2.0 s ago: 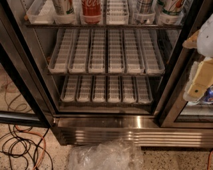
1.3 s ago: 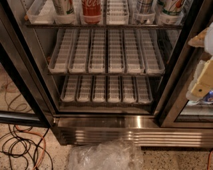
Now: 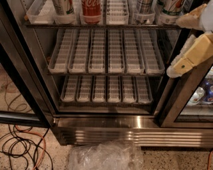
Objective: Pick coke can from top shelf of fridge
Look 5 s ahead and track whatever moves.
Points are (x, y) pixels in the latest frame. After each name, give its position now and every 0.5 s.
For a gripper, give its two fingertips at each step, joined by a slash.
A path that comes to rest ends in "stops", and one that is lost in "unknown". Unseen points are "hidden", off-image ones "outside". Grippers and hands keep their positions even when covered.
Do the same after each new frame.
robot gripper: (169, 74)/(176, 22) (139, 68)/(144, 18) (113, 60)/(119, 13) (113, 59)/(119, 12) (106, 49)/(114, 5) (100, 37)/(108, 0) (96, 36)/(103, 0) (85, 30)/(92, 0) (89, 26)/(97, 0) (92, 23)/(100, 0) (88, 24)/(96, 0)

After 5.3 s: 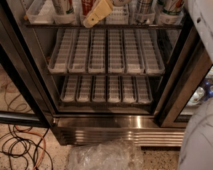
red Coca-Cola can: (91, 7) (89, 7) (88, 7) (88, 7) (88, 6) (87, 6) (88, 4) (95, 1) (100, 1) (104, 3) (108, 5)
robot gripper: (86, 25)/(94, 0) (80, 25)/(88, 0) (77, 21)/(85, 0) (76, 15)/(83, 0) (77, 13)/(83, 0) (76, 12)/(82, 0) (77, 10)/(83, 0) (83, 3)/(89, 0) (87, 3)/(94, 0) (92, 7)/(99, 0) (96, 11)/(103, 0)

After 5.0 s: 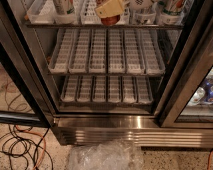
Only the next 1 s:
red Coca-Cola can: (108, 5) (113, 10) (128, 21)
robot gripper: (96, 11)/(103, 0) (101, 17)/(108, 3) (116, 31)/(122, 13)

